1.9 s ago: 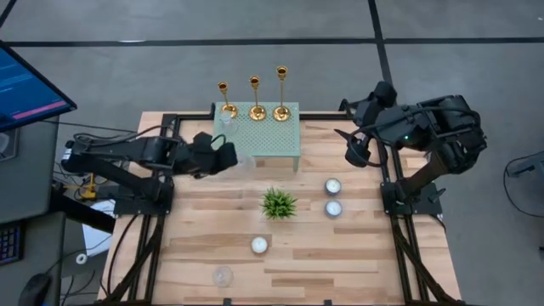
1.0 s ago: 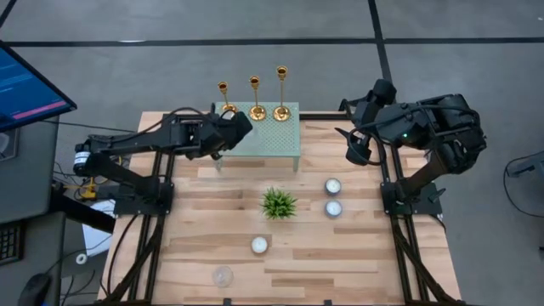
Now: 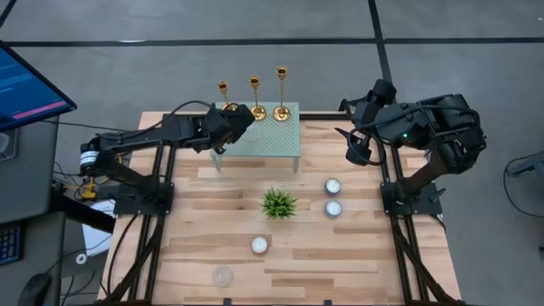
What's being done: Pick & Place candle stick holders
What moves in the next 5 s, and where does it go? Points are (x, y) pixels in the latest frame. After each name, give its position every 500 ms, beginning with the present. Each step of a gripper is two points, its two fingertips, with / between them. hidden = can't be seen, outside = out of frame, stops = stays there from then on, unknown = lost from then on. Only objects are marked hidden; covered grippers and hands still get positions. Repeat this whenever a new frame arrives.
robot's left gripper: (246, 125)/(246, 125) (250, 125)/(251, 125) (250, 125)/(251, 124) (250, 124)/(250, 123) (250, 124)/(250, 123) (250, 124)/(250, 123) (251, 124)/(252, 124) (251, 125)/(253, 124) (247, 122)/(251, 119) (234, 121)/(237, 120) (213, 122)/(213, 122)
robot's right gripper: (336, 128)/(345, 105) (336, 128)/(345, 105) (336, 128)/(345, 105) (336, 128)/(345, 105) (336, 128)/(345, 105) (336, 128)/(345, 105) (336, 128)/(345, 105) (336, 128)/(345, 105) (335, 130)/(345, 106) (309, 133)/(316, 111) (274, 140)/(274, 139)

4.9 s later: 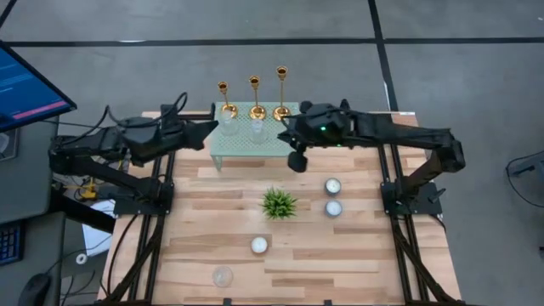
robot's left gripper: (216, 121)/(216, 121) (204, 121)/(204, 121) (201, 119)/(202, 119) (201, 118)/(201, 118) (201, 118)/(201, 118) (201, 118)/(201, 118) (201, 118)/(201, 118) (211, 160)/(211, 160) (227, 194)/(227, 194) (210, 206)/(212, 210) (204, 224)/(208, 234)
robot's right gripper: (278, 138)/(278, 137) (262, 151)/(262, 151) (262, 141)/(262, 141) (261, 135)/(261, 135) (262, 128)/(262, 128) (258, 142)/(258, 142) (259, 133)/(259, 133) (271, 132)/(271, 132) (318, 120)/(318, 120) (333, 133)/(333, 133) (327, 141)/(327, 141)

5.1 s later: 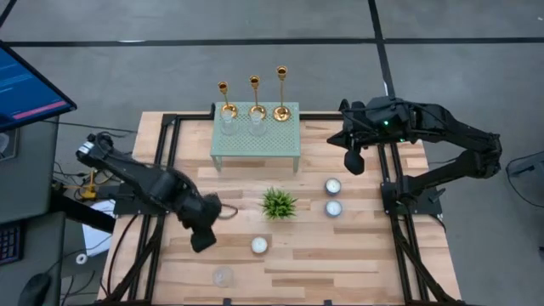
clear glass candle holder: (223, 276) (223, 276) hidden hidden hidden hidden hidden hidden (264, 154) (271, 145) (276, 140)
robot's left gripper: (202, 229)/(206, 239) (204, 250)/(209, 261) (208, 261)/(216, 273) (209, 264)/(217, 276) (207, 265)/(215, 277) (207, 265)/(214, 275) (213, 265)/(214, 266) (224, 205)/(225, 205) (252, 153)/(252, 152) (267, 146)/(268, 145) (265, 136)/(265, 135)
robot's right gripper: (327, 141)/(327, 141) (331, 144)/(331, 144) (333, 146)/(333, 146) (335, 147)/(335, 147) (335, 149)/(335, 149) (335, 149)/(335, 149) (335, 149)/(335, 149) (335, 142)/(335, 142) (335, 136)/(335, 136) (332, 132)/(332, 132) (331, 131)/(331, 131)

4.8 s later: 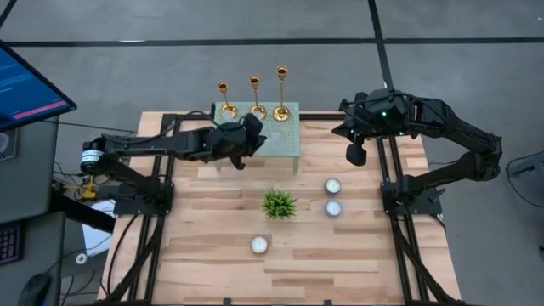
clear glass candle holder: (275, 139) (276, 142) (276, 142) (271, 141) (270, 140) (269, 139) (269, 139) hidden (278, 128) stops
robot's left gripper: (266, 139)/(266, 138) (270, 142)/(270, 141) (270, 139)/(271, 137) (269, 136)/(270, 132) (276, 136)/(278, 134) (230, 113)/(229, 112) (223, 116)/(223, 115) (225, 120)/(225, 120) stops
robot's right gripper: (332, 132)/(332, 132) (331, 130)/(331, 130) (331, 131)/(331, 131) (331, 131)/(331, 131) (302, 137)/(304, 128) (261, 135)/(266, 122) (265, 131)/(271, 118) (268, 137)/(274, 124) (272, 133)/(278, 121) (279, 126)/(286, 114) (286, 126)/(293, 114)

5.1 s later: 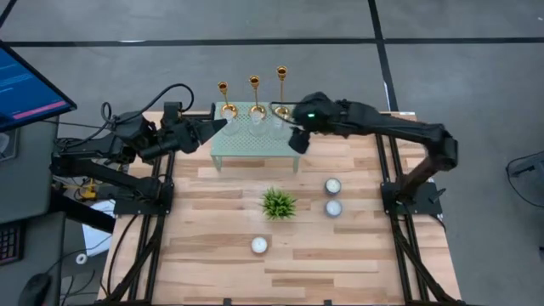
robot's left gripper: (225, 120)/(225, 121) (227, 153)/(227, 154) (222, 167)/(223, 169) stops
robot's right gripper: (290, 127)/(297, 115) (336, 153)/(343, 141) (348, 173)/(357, 163) (334, 177)/(341, 168) (333, 182)/(339, 173) (335, 179)/(337, 176) (335, 177)/(335, 177) (332, 158)/(332, 158) (299, 136)/(299, 136) (285, 141)/(285, 141) (287, 138)/(287, 138)

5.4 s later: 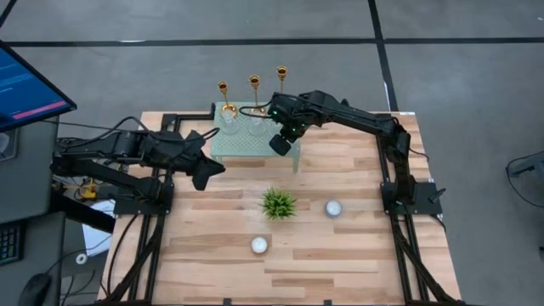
robot's left gripper: (222, 167)/(223, 169) (222, 167)/(223, 169) (222, 167)/(223, 169) (222, 166)/(224, 169) (222, 166)/(224, 169) (222, 172)/(224, 175) (227, 197)/(234, 202) (240, 207)/(247, 212) (239, 213)/(245, 217) stops
robot's right gripper: (286, 136)/(286, 136) (286, 135)/(286, 135) (287, 137)/(287, 137) (286, 138)/(286, 138) (285, 139)/(288, 135) (313, 150)/(319, 142) (340, 167)/(349, 160) (339, 189)/(345, 182) (335, 200)/(338, 193) (336, 202)/(337, 199) (332, 199)/(332, 199)

